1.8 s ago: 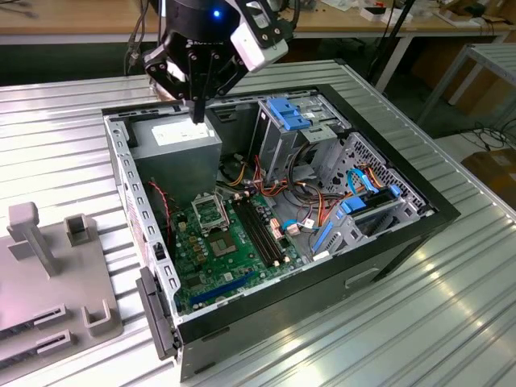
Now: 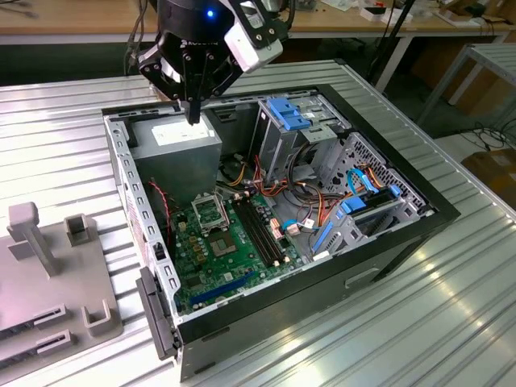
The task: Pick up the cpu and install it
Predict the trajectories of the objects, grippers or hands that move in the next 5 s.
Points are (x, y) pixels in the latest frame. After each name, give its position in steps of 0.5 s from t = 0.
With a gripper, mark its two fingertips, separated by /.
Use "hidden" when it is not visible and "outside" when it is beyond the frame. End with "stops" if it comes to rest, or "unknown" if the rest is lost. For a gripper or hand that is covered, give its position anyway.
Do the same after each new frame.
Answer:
gripper: (191, 119)/(191, 119) (191, 119)/(190, 119) (190, 119)/(190, 120) (182, 121)/(181, 121) (174, 122)/(173, 122) (165, 123)/(165, 124) (160, 124)/(160, 124) (154, 126)/(153, 126) (149, 126)/(148, 126) (143, 127)/(142, 128) (138, 128)/(138, 128)

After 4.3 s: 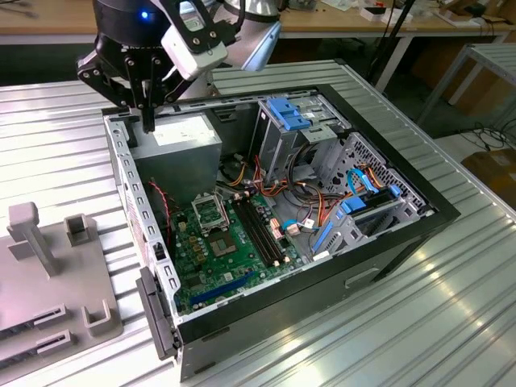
gripper: (146, 127)/(145, 127) (140, 128)/(139, 128) (138, 128)/(137, 128) (138, 128)/(137, 128) (136, 129)/(136, 129) (132, 129)/(131, 129) (127, 130)/(126, 130) (122, 131)/(121, 131) (114, 132)/(113, 132) (103, 134)/(103, 134) (96, 135)/(95, 136)

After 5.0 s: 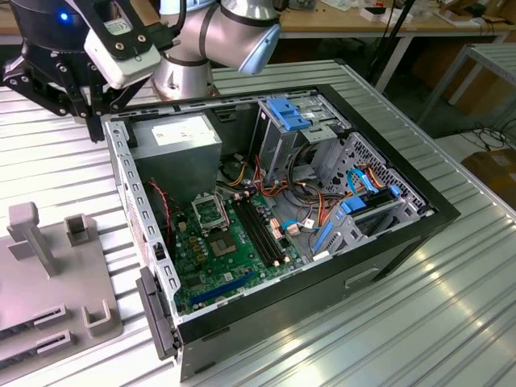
gripper: (96, 135)/(95, 136) (89, 137)/(88, 137) (83, 138)/(82, 138) (74, 139)/(73, 140) (67, 141)/(67, 141) (58, 142)/(58, 143) (51, 144)/(50, 144) (44, 145)/(44, 145) (34, 147)/(34, 147) (26, 149)/(26, 149) (18, 150)/(18, 150)

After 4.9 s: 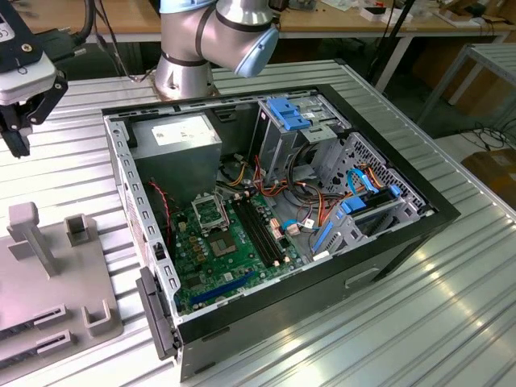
gripper: (20, 150)/(19, 150) (13, 151)/(12, 151) (11, 151)/(11, 152) (11, 151)/(11, 152) (8, 152)/(7, 152) (3, 153)/(3, 153) outside outside outside outside outside

